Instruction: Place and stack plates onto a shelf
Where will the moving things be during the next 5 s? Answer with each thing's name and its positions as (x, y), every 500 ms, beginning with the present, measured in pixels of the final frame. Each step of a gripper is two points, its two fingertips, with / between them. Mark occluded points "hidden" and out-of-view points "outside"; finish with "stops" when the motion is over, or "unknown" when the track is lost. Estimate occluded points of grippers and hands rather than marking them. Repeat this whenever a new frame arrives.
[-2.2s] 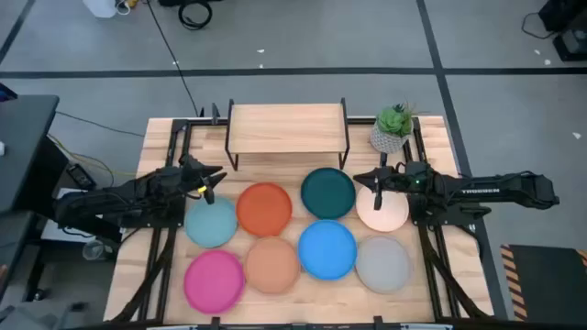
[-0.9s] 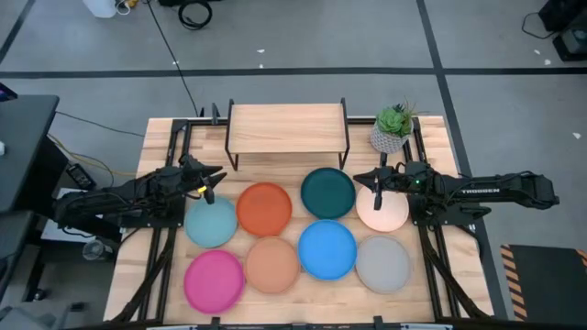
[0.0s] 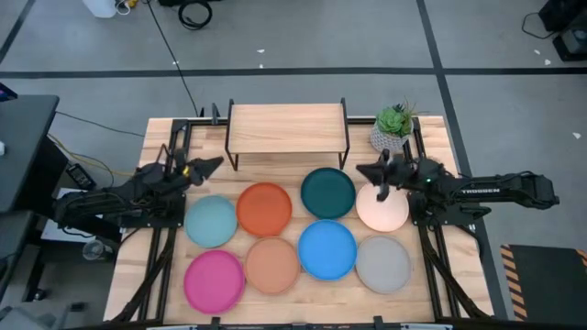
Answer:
bright blue plate: (327, 249) (327, 249) (327, 249) (327, 249) (327, 249) (327, 249) (327, 249) (327, 249) (327, 249) (326, 234) (322, 197)
robot's left gripper: (224, 157)/(224, 159) (191, 131)/(187, 134) (193, 129)/(191, 133) (195, 123)/(194, 130) (220, 138)/(220, 145) (224, 165)/(225, 171) (225, 159)/(226, 166) stops
robot's right gripper: (357, 164)/(358, 163) (385, 128)/(385, 128) (356, 130)/(356, 129) (363, 120)/(363, 119) (357, 131)/(357, 130) (356, 167)/(357, 166) (365, 192)/(368, 185) (350, 220)/(352, 211) (347, 235)/(351, 227) (343, 235)/(344, 233) (337, 225)/(338, 225)

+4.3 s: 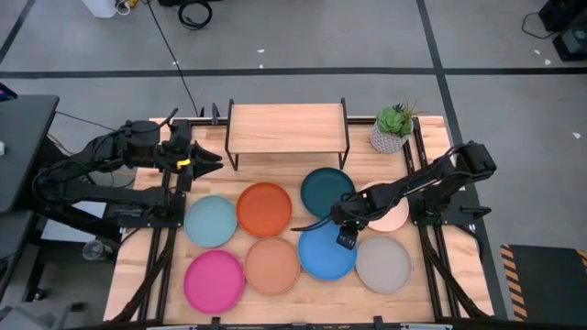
bright blue plate: (327, 249) (324, 212) (320, 174) (317, 141) (319, 129) (319, 123) stops
robot's left gripper: (222, 159)/(223, 166) (222, 159)/(223, 166) (223, 158)/(224, 164) (223, 158)/(224, 164) (223, 158)/(224, 164) (223, 158)/(224, 164) (223, 159)/(224, 166) (220, 183)/(221, 190) (224, 190)/(225, 198) (226, 186)/(227, 194) (227, 181)/(228, 188)
robot's right gripper: (343, 237)/(346, 231) (342, 232)/(342, 231) (335, 188)/(335, 187) (339, 122)/(340, 121) (342, 117)/(343, 117) (344, 115)/(345, 115) (347, 113)/(351, 112) (338, 112)/(343, 109) (321, 138)/(324, 133) (317, 189)/(320, 184) (332, 222)/(332, 215)

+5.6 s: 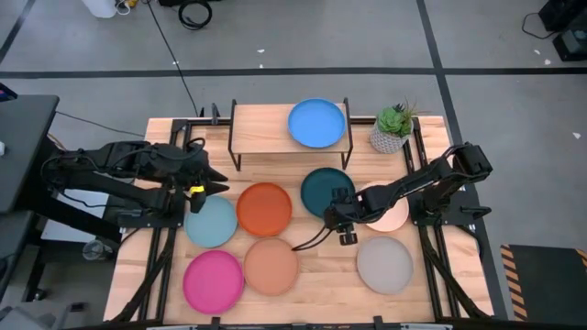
dark teal plate: (328, 193) (328, 193) (312, 203) (311, 184) (314, 156) (316, 129) (317, 122) stops
robot's left gripper: (228, 180)/(229, 188) (228, 180)/(229, 188) (228, 180)/(229, 188) (229, 180)/(230, 188) (223, 176)/(224, 183) (223, 174)/(224, 181) (222, 175)/(223, 183) (227, 207)/(226, 216) (231, 204)/(232, 212) (218, 179)/(215, 188) (197, 173)/(193, 182)
robot's right gripper: (333, 224)/(331, 214) (336, 221)/(335, 217) (328, 232)/(327, 231) (311, 187)/(310, 185) (316, 140)/(316, 138) (320, 146)/(320, 144) (320, 143)/(320, 135) (323, 170)/(325, 163) (304, 205)/(308, 198) (295, 212)/(301, 209) (289, 208)/(297, 206)

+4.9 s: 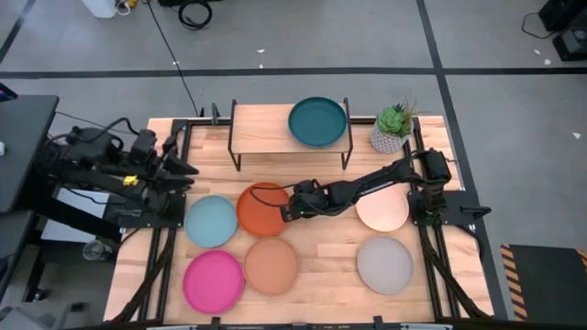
red-orange plate: (264, 209) (264, 209) (271, 214) (298, 157) (312, 127) (318, 116) stops
robot's left gripper: (199, 174)/(195, 182) (198, 175)/(193, 184) (197, 177)/(192, 186) (198, 175)/(194, 184) (200, 167)/(197, 176) (200, 168)/(198, 177) (200, 178)/(199, 186) (217, 220)/(217, 227) (238, 235)/(242, 241) (253, 243)/(258, 248) (264, 246)/(268, 252)
robot's right gripper: (290, 210)/(297, 208) (285, 207)/(292, 206) (293, 205)/(294, 205) (321, 153)/(322, 153) (345, 113)/(346, 113) (340, 111)/(344, 112) (349, 105)/(354, 104) (334, 140)/(339, 136) (334, 155)/(338, 151) (327, 173)/(332, 169) (322, 173)/(325, 168)

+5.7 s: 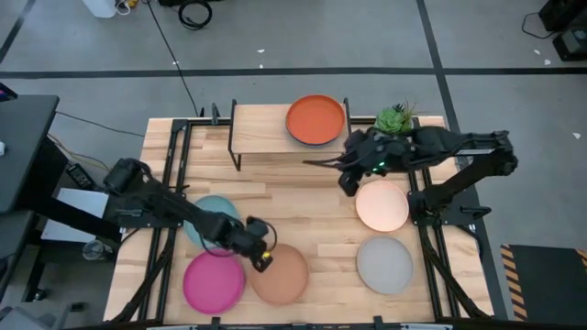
peach tan plate: (280, 274) (270, 224) (261, 174) (251, 125) (260, 123) (263, 126) stops
robot's left gripper: (264, 251)/(264, 252) (268, 169)/(268, 170) (236, 115)/(236, 115) (231, 110)/(231, 110) (239, 107)/(240, 107) (239, 107)/(243, 109) (237, 124)/(244, 131) (216, 188)/(221, 194) (218, 194)/(222, 200) (210, 192)/(215, 196) (208, 194)/(213, 199)
robot's right gripper: (333, 166)/(337, 161) (348, 160)/(351, 154) (346, 153)/(349, 148) (346, 144)/(350, 140) (345, 145)/(350, 140) (344, 144)/(348, 140) (344, 144)/(348, 139) (342, 147)/(346, 142) stops

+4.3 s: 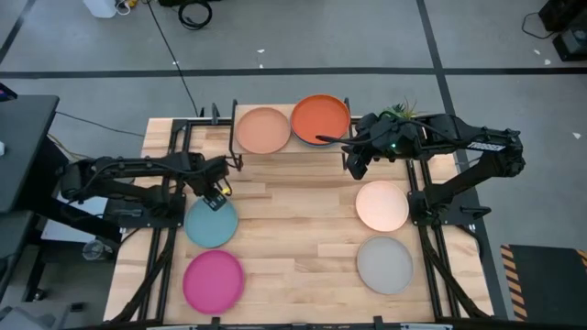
light blue plate: (211, 221) (211, 221) (225, 223) (245, 196) (266, 166) (263, 134) (262, 126) stops
robot's left gripper: (210, 194)/(214, 198) (209, 193)/(214, 197) (212, 203)/(212, 204) (227, 200)/(227, 200) (247, 153)/(247, 154) (242, 109)/(242, 109) (238, 105)/(243, 109) (250, 165)/(248, 174) (233, 239)/(232, 247) (228, 247)/(227, 255) (221, 248)/(221, 251)

